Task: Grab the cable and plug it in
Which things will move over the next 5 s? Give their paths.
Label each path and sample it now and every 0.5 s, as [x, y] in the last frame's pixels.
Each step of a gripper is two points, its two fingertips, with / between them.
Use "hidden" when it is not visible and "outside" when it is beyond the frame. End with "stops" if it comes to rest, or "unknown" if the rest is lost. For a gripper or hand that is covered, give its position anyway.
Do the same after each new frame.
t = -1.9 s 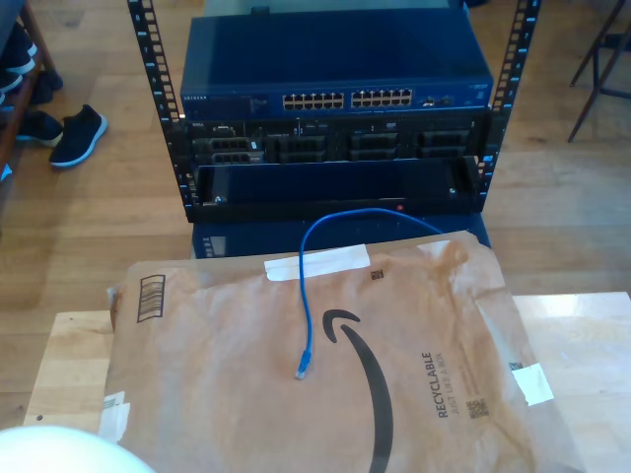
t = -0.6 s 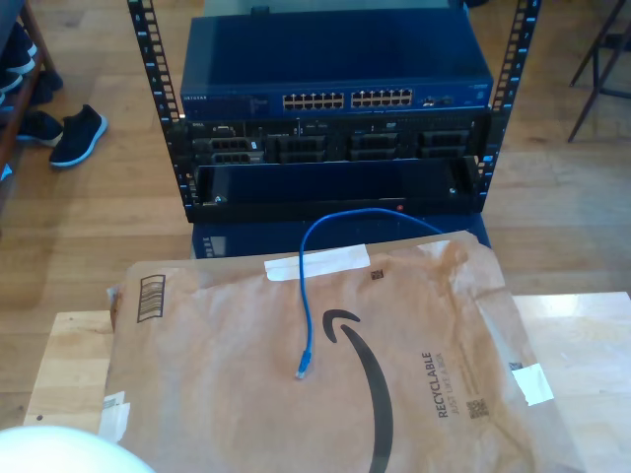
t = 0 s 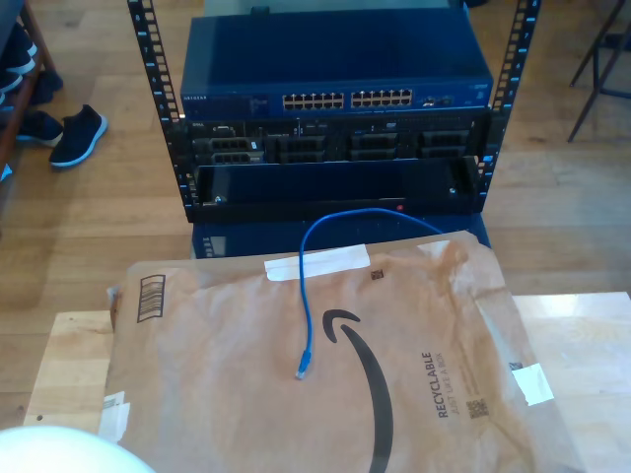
blue ethernet cable: [340, 251] [340, 251] [340, 251] [340, 251] [340, 251] [340, 251] [343, 252] [368, 247] [419, 234] [545, 192] [587, 244]
brown paper mailer: [330, 370] [330, 370] [330, 370] [330, 370] [330, 370] [330, 370] [330, 370] [331, 370] [333, 372] [340, 375] [343, 376]
robot's left gripper: outside outside outside [27, 467]/[48, 399] [97, 449]/[114, 390] [105, 447]/[122, 390] [105, 446]/[122, 389] [105, 446]/[122, 388] [123, 411]/[136, 354] [201, 283]/[209, 226] [209, 278]/[217, 221]
robot's right gripper: outside outside outside [453, 331]/[507, 376] [304, 302]/[355, 330] [289, 310]/[340, 331] [299, 317]/[350, 336] [320, 324]/[337, 333] [302, 299]/[305, 303] [486, 168]/[486, 174] [530, 233]/[531, 240]

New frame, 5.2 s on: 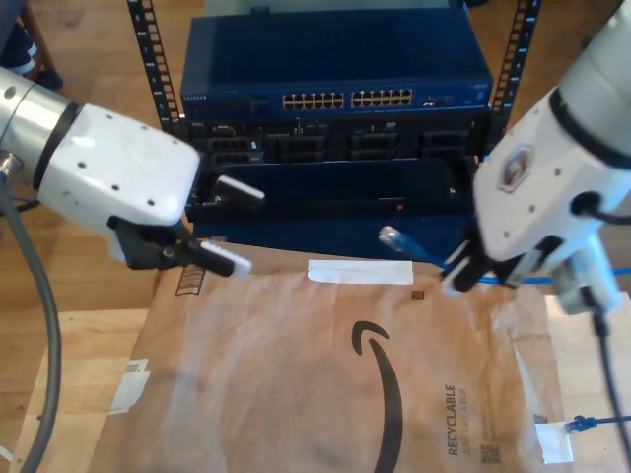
blue ethernet cable: [567, 296] [518, 289] [468, 282] [433, 306] [431, 311] [429, 313] [429, 313] [429, 313] [415, 320] [400, 327] [389, 318]
robot's left gripper: [239, 263]/[253, 204] [256, 214]/[280, 147] [257, 220]/[283, 158] [265, 224]/[285, 178] [267, 226]/[285, 185] [271, 224]/[285, 192] [275, 220]/[285, 198] [277, 219]/[284, 201] [281, 223]/[285, 214] [282, 230]/[285, 223] [227, 188]/[233, 186]
robot's right gripper: [458, 275]/[458, 281] [375, 262]/[376, 268] [346, 243]/[348, 249] [341, 246]/[343, 252] [350, 252]/[352, 257] [349, 255]/[351, 260] [349, 256]/[351, 261] [349, 254]/[351, 259] [349, 254]/[351, 259] [371, 139]/[388, 212] [443, 13]/[428, 121]

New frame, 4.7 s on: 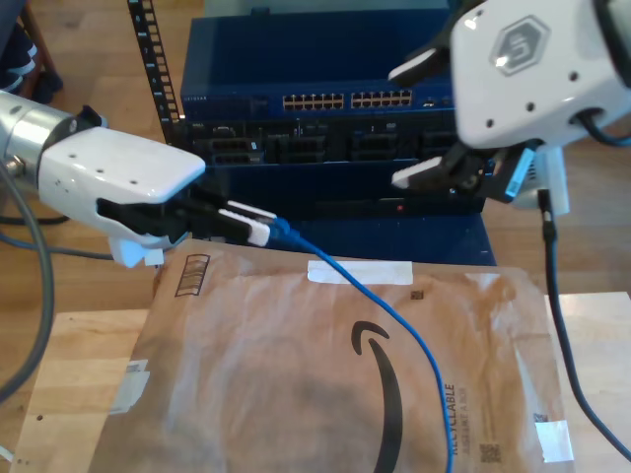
blue ethernet cable: [394, 330] [386, 310] [376, 294] [362, 291] [362, 293] [373, 296] [385, 299] [390, 301] [392, 302] [394, 302] [405, 295]
robot's left gripper: [259, 231]/[263, 227] [224, 185]/[230, 184] [223, 181]/[228, 180] [205, 182]/[211, 182] [201, 180]/[207, 179] [203, 186]/[210, 185] [210, 192]/[217, 192] [214, 197]/[221, 197] [219, 200]/[226, 199] [218, 198]/[226, 197] [199, 198]/[234, 196]
robot's right gripper: [409, 78]/[411, 171] outside/[426, 100] [438, 28]/[412, 122] [302, 85]/[292, 182] [300, 140]/[289, 234] [267, 155]/[260, 240] [251, 169]/[248, 239] [252, 170]/[248, 219] [252, 173]/[249, 215] [250, 179]/[248, 210] [250, 181]/[249, 195]

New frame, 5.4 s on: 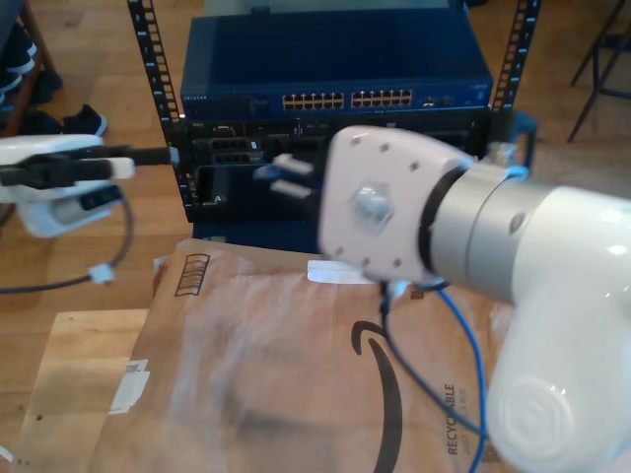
blue ethernet cable: [419, 286] [532, 315] [567, 379] [562, 379] [560, 381] [543, 377] [519, 374] [509, 373] [499, 371] [489, 366] [479, 350]
robot's left gripper: [125, 166]/[165, 159] outside outside outside outside outside stops
robot's right gripper: [296, 165]/[295, 177] [449, 145]/[446, 155] [545, 194]/[542, 202] [525, 239]/[524, 245] [523, 239]/[522, 246] [515, 235]/[514, 242] [452, 215]/[452, 221] [451, 213]/[451, 220] [440, 207]/[440, 214] [393, 223]/[394, 229] [435, 184]/[434, 191]

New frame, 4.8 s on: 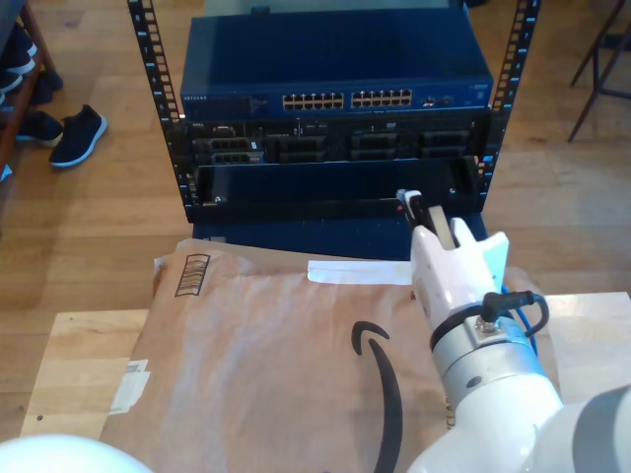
blue ethernet cable: [483, 360] [473, 335] [453, 318] [446, 304] [441, 284] [444, 273] [445, 269] stops
robot's right gripper: [417, 205]/[417, 212] [424, 161]/[423, 168] [435, 140]/[433, 147] [412, 127]/[410, 133] [425, 116]/[423, 122] [419, 108]/[418, 114] [420, 104]/[419, 109] stops

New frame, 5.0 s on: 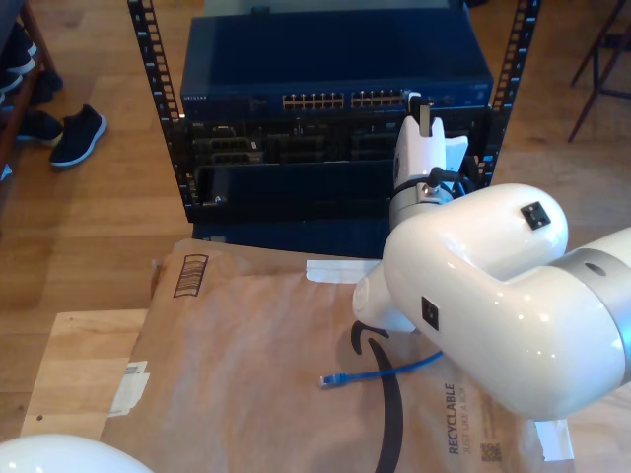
robot's right gripper: [417, 103]/[416, 109] [417, 103]/[416, 109] [415, 109]/[414, 114] [412, 105]/[411, 110] [408, 104]/[407, 109] [410, 101]/[407, 120] [423, 140]/[424, 188] [485, 179]/[512, 238] outside outside outside

